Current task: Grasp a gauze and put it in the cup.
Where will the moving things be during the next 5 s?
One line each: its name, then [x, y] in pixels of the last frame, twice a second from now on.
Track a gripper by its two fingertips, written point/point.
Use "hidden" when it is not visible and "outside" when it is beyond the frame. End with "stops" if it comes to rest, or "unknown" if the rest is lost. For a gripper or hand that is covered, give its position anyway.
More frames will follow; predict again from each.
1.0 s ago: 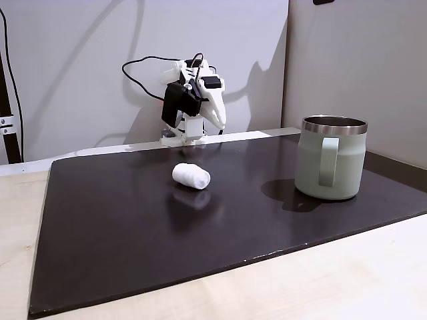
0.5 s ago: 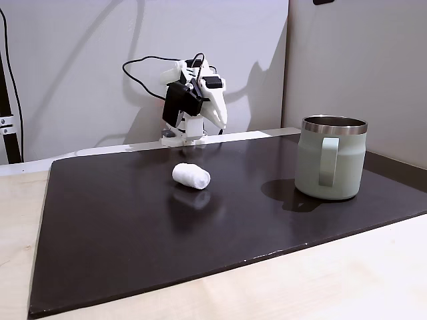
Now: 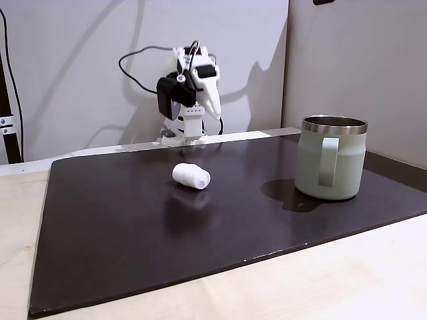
white gauze roll: [191, 176] [191, 176] [191, 176] [192, 175] [194, 174] [201, 159] [217, 123] [234, 88] [273, 81] [310, 89] [324, 93]
white robot gripper: [219, 117]/[216, 119] [203, 133]/[210, 134] [187, 150]/[203, 150] [178, 164]/[198, 162] [182, 174]/[196, 170] [191, 167]/[199, 161] [209, 132]/[211, 128] [226, 97]/[224, 95] [267, 89]/[261, 88] [308, 96]/[297, 97] [324, 99]/[311, 101]

